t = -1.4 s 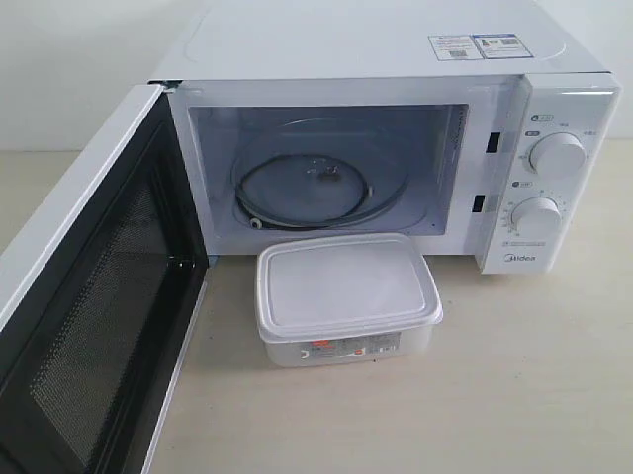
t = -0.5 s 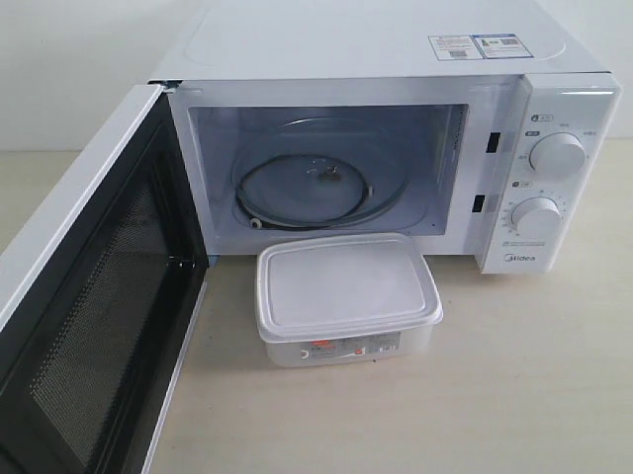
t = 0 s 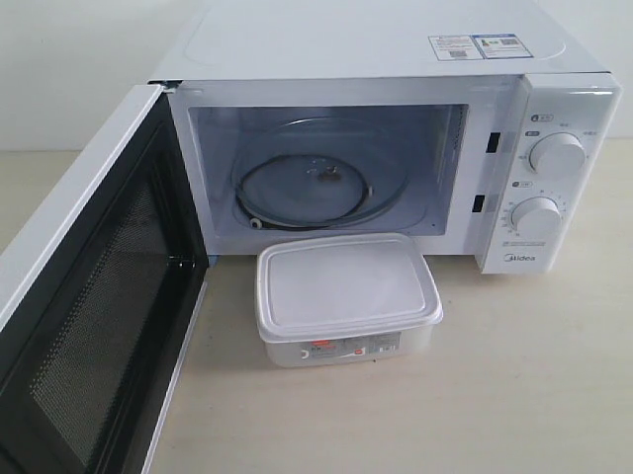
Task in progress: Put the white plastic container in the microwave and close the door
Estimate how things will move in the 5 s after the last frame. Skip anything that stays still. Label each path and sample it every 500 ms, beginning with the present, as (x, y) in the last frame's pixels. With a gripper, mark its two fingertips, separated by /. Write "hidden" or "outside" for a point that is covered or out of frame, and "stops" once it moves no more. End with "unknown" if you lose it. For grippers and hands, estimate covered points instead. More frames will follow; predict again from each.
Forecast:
robot's right gripper: outside outside outside (578, 108)/(578, 107) (406, 264)/(406, 263) (394, 327)/(394, 327) (384, 343)/(384, 343) (336, 374)/(336, 374) (349, 394)/(349, 395) (365, 342)/(365, 342) (345, 347)/(351, 361)

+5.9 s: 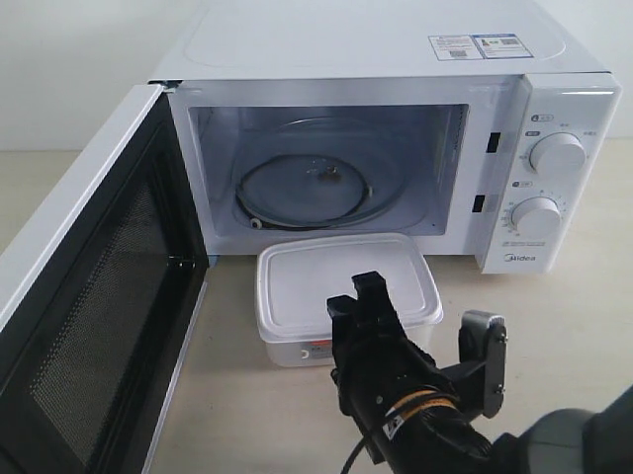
white plastic container: (347, 299) (346, 296) (347, 292) (349, 292) (349, 290) (354, 289) (356, 290) (349, 292) (325, 291) (297, 298) (293, 299)
robot's right gripper: (336, 297)/(341, 343) (334, 296)/(342, 341) (326, 282)/(335, 325) (332, 289)/(341, 333) (336, 307)/(339, 321) (343, 307)/(345, 320) (346, 318)/(347, 330) (337, 321)/(338, 328) (313, 303)/(314, 310) (305, 295)/(306, 295) (269, 307)/(269, 307)

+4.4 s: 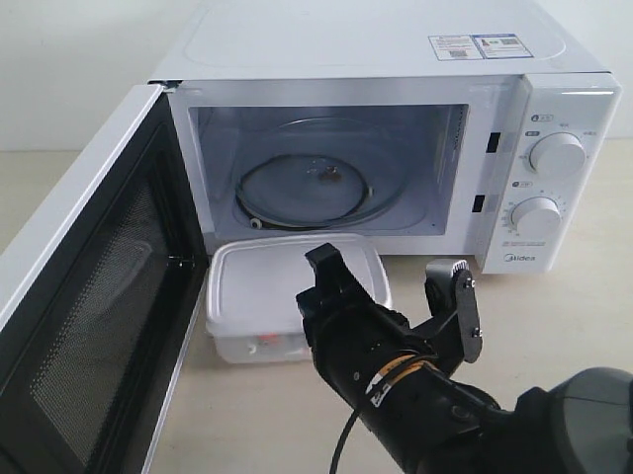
white plastic container: (298, 298) (294, 299) (290, 300) (290, 300) (290, 300) (287, 298) (282, 295) (290, 300) (285, 320) (282, 332) (280, 335)
robot's right gripper: (305, 296)/(306, 296) (279, 301)/(279, 301) (284, 326)/(284, 326) (371, 343)/(372, 343) (386, 314)/(412, 353) (366, 265)/(396, 302) (356, 286)/(381, 311) (367, 326)/(374, 330) (395, 344)/(396, 344) (389, 256)/(389, 256) (379, 293)/(379, 293)

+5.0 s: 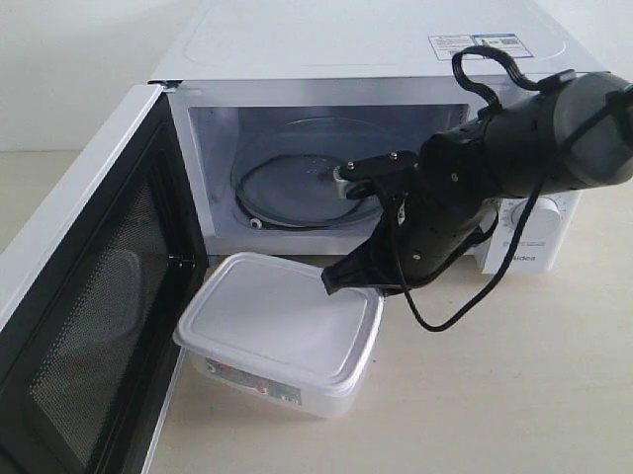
white plastic container: (280, 334) (275, 355) (271, 377) (266, 398) (251, 410) (236, 423) (228, 431) stops
robot's right gripper: (379, 289)/(379, 289) (360, 331)/(360, 331) (309, 363)/(309, 363) (365, 353)/(365, 352) (349, 440)/(349, 440) (347, 441)/(347, 441) (381, 333)/(382, 333) (398, 301)/(398, 301) (357, 381)/(357, 382) (318, 452)/(353, 468) (280, 408)/(316, 426)

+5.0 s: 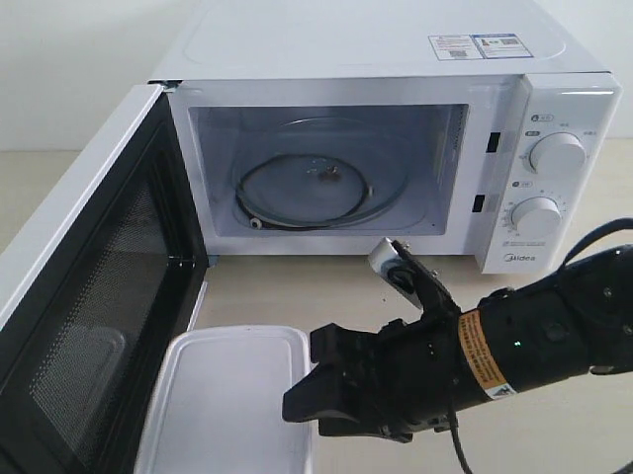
white plastic container: (228, 431) (226, 431) (224, 430) (228, 414) (254, 349) (284, 255) (335, 184) (318, 158) (298, 160) (296, 165) (298, 169)
robot's right gripper: (280, 408)/(316, 426) (271, 434)/(307, 453) (282, 440)/(296, 448) (290, 425)/(298, 428) (322, 363)/(329, 367) (333, 264)/(338, 271) (386, 191)/(387, 200) (367, 145)/(370, 154) (330, 167)/(332, 174) (330, 167)/(333, 174) (324, 155)/(338, 189)

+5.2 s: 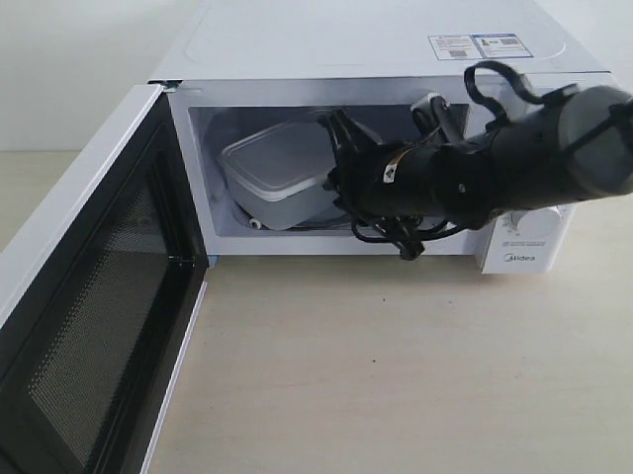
robot's right gripper: (329, 183)/(339, 198) (267, 229)/(268, 229) (272, 193)/(272, 193) (256, 224)/(257, 225) (327, 234)/(328, 234) (417, 305)/(418, 305) (434, 285)/(434, 285) outside outside outside outside

